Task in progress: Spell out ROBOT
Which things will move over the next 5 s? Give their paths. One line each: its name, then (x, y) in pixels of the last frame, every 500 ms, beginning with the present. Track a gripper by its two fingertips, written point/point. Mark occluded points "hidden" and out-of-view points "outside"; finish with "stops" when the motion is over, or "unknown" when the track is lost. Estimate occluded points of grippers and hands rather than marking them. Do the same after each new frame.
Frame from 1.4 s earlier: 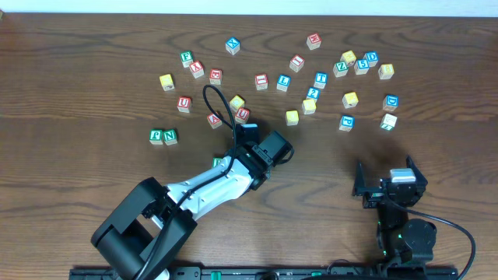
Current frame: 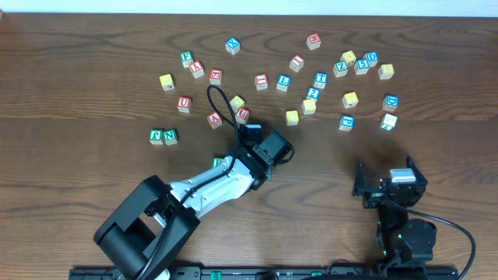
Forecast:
robot's left gripper: (243, 162)/(252, 162) (243, 163)/(252, 163) (243, 163)/(252, 163) (243, 163)/(252, 163) (243, 163)/(254, 164) (240, 164)/(255, 165) (240, 164)/(255, 165) (241, 163)/(256, 164) (243, 151)/(259, 152) (240, 143)/(260, 145) (236, 143)/(263, 146)

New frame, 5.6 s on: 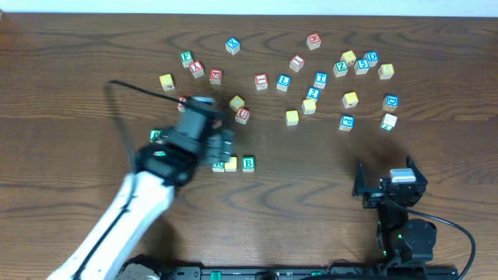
robot's left gripper: (185, 135)/(225, 140) (127, 131)/(170, 130) stops
robot's right gripper: (360, 161)/(403, 157) (360, 160)/(403, 157) (360, 160)/(403, 157) (352, 162)/(395, 155) (350, 133)/(393, 119) (340, 75)/(379, 66) (290, 98)/(327, 86) (282, 113)/(308, 112) (283, 117)/(306, 117) (284, 117)/(308, 117) (285, 120)/(305, 120)

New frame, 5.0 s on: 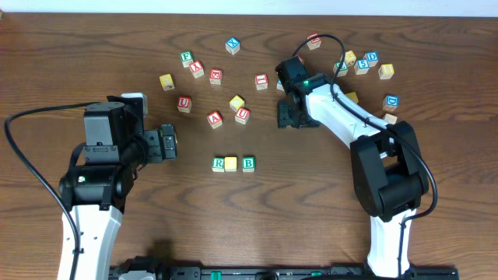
robot's right gripper: (285, 120)/(305, 120) (284, 118)/(298, 117) (289, 121)/(295, 121) (275, 137)/(282, 136) (273, 164)/(280, 163) (261, 172)/(268, 172) (263, 168)/(269, 168) stops

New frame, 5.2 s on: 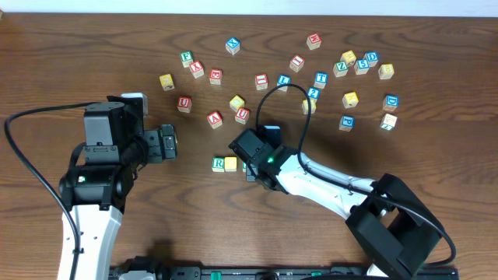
robot's right gripper: (263, 167)/(269, 167) (262, 167)/(269, 167) (260, 167)/(272, 167) (258, 167)/(274, 167) (258, 167)/(274, 167) (255, 163)/(272, 163) (286, 129)/(316, 131) (319, 63)/(352, 73) (323, 80)/(352, 89) (319, 73)/(349, 80) (302, 78)/(328, 82)

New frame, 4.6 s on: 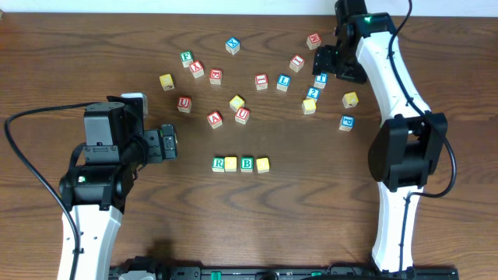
blue T block: (321, 80) (321, 80) (321, 80) (321, 80) (320, 80) (320, 81) (325, 89) (331, 99) hidden hidden hidden
robot's right gripper: (317, 71)/(347, 77) (303, 76)/(328, 81) (309, 73)/(330, 78) (311, 73)/(332, 78) (314, 74)/(330, 79) (319, 77)/(325, 78) (331, 75)/(338, 76) (314, 116)/(322, 116) (300, 163)/(307, 164) (285, 163)/(292, 164) (283, 161)/(290, 161)

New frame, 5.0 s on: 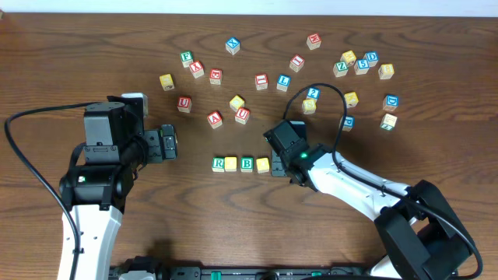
robot's right gripper: (283, 161)/(290, 161) (276, 161)/(282, 160) (273, 160)/(280, 159) (273, 162)/(283, 161) (270, 163)/(286, 162) (269, 159)/(284, 158) (290, 147)/(293, 147) (296, 155)/(296, 155) (288, 155)/(288, 155) (286, 158)/(286, 158) (282, 165)/(282, 165)

